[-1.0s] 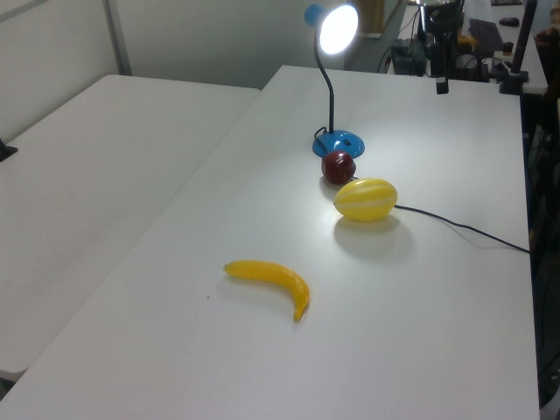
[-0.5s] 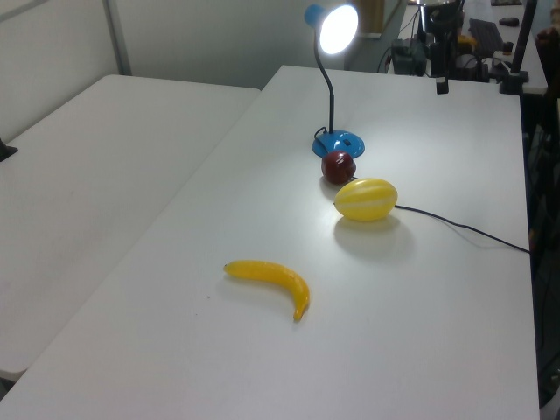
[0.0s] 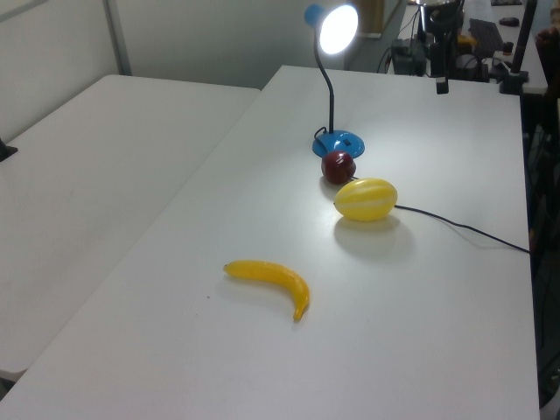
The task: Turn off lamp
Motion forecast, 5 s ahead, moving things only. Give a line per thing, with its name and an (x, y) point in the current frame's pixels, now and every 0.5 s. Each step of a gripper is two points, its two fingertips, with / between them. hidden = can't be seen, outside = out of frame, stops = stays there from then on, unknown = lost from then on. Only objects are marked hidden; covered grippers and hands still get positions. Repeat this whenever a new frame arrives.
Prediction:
gripper: (453, 79)/(446, 94) (453, 79)/(445, 94) (455, 77)/(447, 92) (443, 76)/(431, 90) (422, 83)/(410, 94) (393, 96)/(391, 97) (371, 110)/(371, 110) (365, 112)/(364, 112) (365, 119)/(365, 119) (360, 127)/(359, 127) (354, 136)/(354, 136)

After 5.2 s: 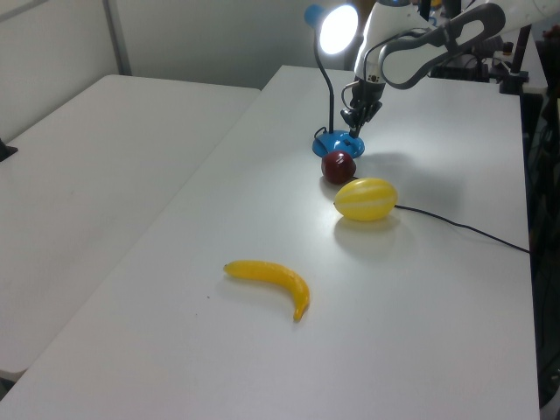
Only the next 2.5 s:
gripper: (354, 138)/(354, 138) (349, 143)/(349, 143) (350, 145)/(349, 145) (350, 146)/(349, 146) (351, 146)/(351, 146) (363, 131)/(363, 131)

